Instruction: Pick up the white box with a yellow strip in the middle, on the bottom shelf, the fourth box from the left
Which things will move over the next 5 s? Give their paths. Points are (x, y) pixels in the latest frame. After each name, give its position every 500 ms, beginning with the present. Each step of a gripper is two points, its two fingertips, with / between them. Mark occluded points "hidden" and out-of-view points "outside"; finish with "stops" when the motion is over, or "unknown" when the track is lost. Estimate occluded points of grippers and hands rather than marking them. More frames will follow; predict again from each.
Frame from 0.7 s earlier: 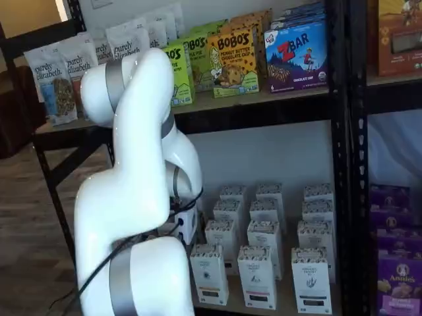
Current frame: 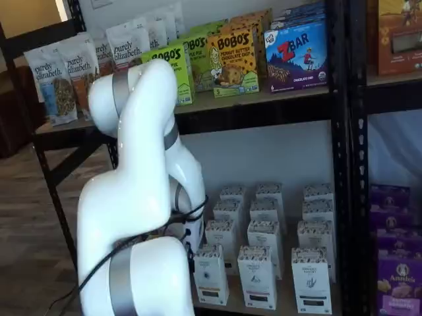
gripper: (191, 265)/(198, 243) (193, 261)/(200, 239) (197, 259)/(203, 237) (199, 257)/(205, 236) (203, 257)/(209, 236) (205, 260)/(210, 240) (205, 264)/(211, 244) (208, 265)/(213, 245) stops

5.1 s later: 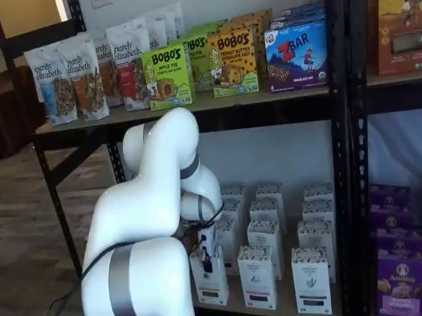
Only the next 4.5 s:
white box with yellow strip: (210, 275) (209, 275) (207, 275) (204, 276) (200, 279) (198, 282) (196, 278) (194, 271) (194, 264) (194, 257)
gripper: (209, 264)/(213, 248) (208, 263)/(211, 251) (206, 263)/(209, 252) (201, 267)/(204, 255) (198, 270)/(201, 258) (195, 272)/(199, 259) (193, 268)/(197, 255) (190, 258)/(194, 245) (190, 252)/(194, 239) (189, 243)/(193, 230)

